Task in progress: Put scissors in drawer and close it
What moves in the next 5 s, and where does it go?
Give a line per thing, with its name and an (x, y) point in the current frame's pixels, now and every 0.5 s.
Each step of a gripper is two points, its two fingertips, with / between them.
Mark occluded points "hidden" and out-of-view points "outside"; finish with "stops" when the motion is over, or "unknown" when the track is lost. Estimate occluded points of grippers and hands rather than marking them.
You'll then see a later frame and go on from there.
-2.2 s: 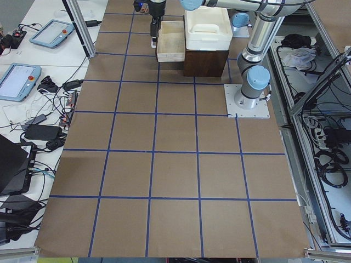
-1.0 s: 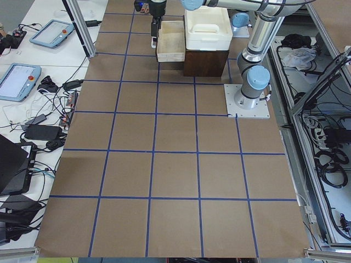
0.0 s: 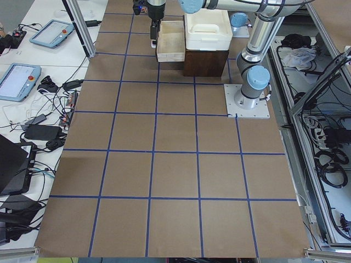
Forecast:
robot's right gripper: outside outside outside outside outside (154, 1)/outside (152, 4)/(143, 2) (151, 6)/(141, 5) (151, 8)/(142, 7) (148, 8)/(144, 7) (147, 7)/(143, 7)

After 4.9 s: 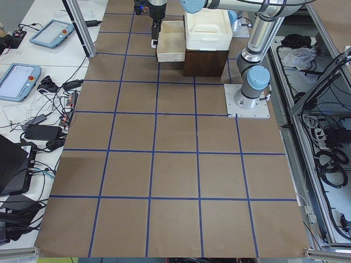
orange-handled scissors: (144, 8) hidden hidden hidden hidden hidden (166, 27) (169, 32) (170, 36) (171, 39) (171, 42)
robot's right gripper: (147, 8)/(143, 7) (147, 3)/(143, 2) outside (151, 1)/(147, 2) (158, 12)/(152, 12) (163, 21)/(158, 21) (169, 28)/(163, 28) (173, 32)/(168, 33) (174, 36)/(169, 37) stops

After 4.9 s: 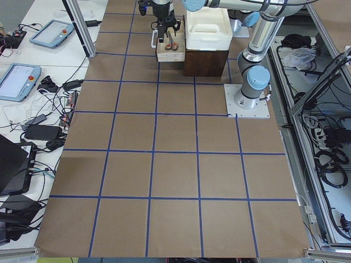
robot's left gripper: (161, 43)/(162, 31) (161, 43)/(162, 31) (157, 42)/(157, 30) (149, 40)/(150, 29) (140, 40)/(142, 29) (136, 42)/(138, 31) (137, 44)/(140, 34) (142, 50)/(145, 40) (144, 51)/(147, 41) (145, 52)/(148, 43) (147, 53)/(150, 43)
robot's right gripper: (175, 37)/(169, 38) (173, 30)/(160, 28) (160, 15)/(153, 7) (154, 5)/outside outside outside outside outside outside stops

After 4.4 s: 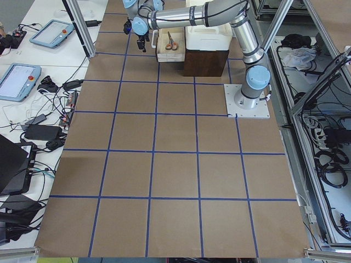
orange-handled scissors: (171, 42) (172, 42) (174, 42) (175, 42) (178, 42) (182, 42) hidden hidden hidden hidden hidden
wooden drawer with white handle: (171, 41) (172, 41) (173, 41) (174, 41) (178, 41) (182, 41) (187, 41) (190, 41) (193, 41) stops
robot's left gripper: (145, 52)/(148, 42) (146, 53)/(149, 43) (149, 52)/(152, 43) (152, 52)/(155, 42) (156, 51)/(159, 42) (159, 51)/(162, 41) (164, 51)/(167, 41) (169, 51)/(172, 41) (172, 50)/(175, 41) (176, 49)/(179, 40) (178, 50)/(181, 40)

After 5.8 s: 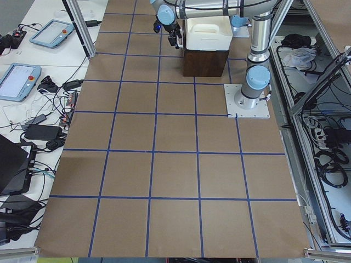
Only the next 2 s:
robot's left gripper: (178, 49)/(180, 39) (170, 42)/(172, 31) (164, 38)/(165, 27) (168, 37)/(168, 26) (169, 39)/(169, 28)

